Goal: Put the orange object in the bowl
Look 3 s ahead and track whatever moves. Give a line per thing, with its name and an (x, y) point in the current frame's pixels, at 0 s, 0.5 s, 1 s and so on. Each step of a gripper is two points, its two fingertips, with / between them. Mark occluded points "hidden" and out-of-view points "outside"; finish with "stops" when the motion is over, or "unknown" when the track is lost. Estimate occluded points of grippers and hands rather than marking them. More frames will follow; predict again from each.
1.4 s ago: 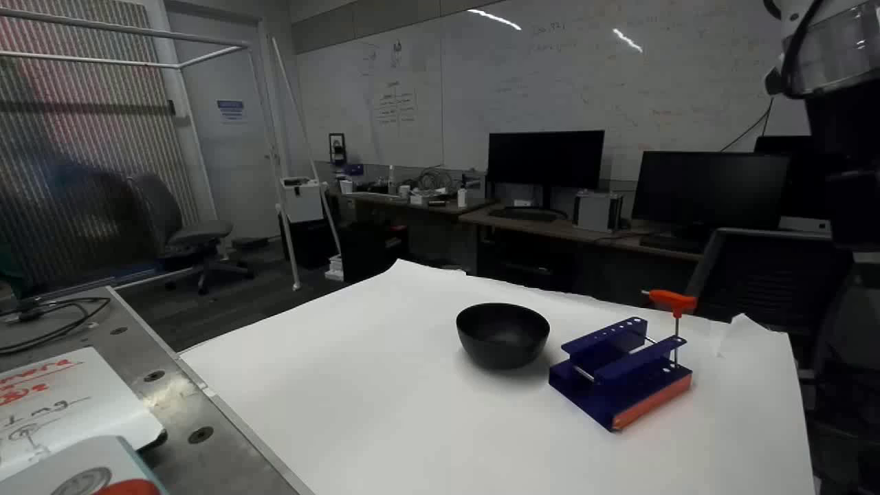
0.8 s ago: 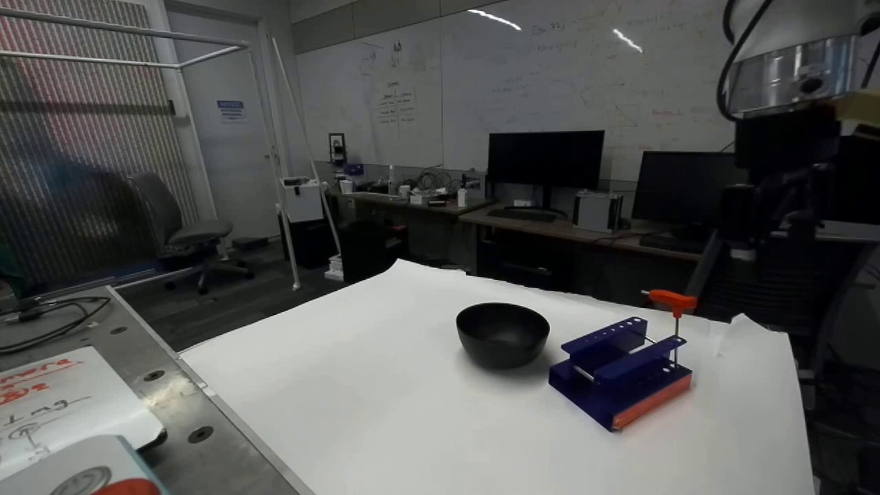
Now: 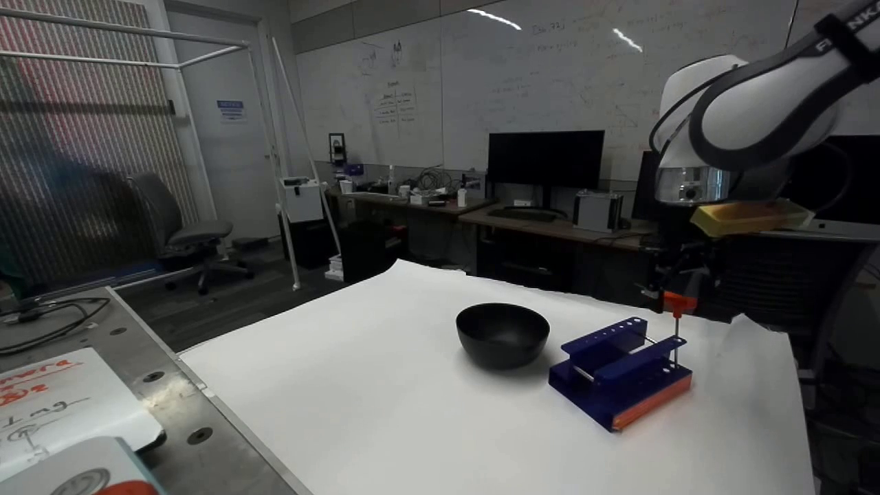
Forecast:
orange T-handle hex key: (674, 312) (676, 313) (684, 292) (675, 237) (589, 239) (530, 268) (513, 309)
gripper: (702, 304)/(657, 314) (682, 313)/(663, 318) (694, 302)/(684, 305) (683, 232)/(671, 232) (597, 235)/(585, 230) (529, 263)/(520, 255) (516, 318)/(506, 312)

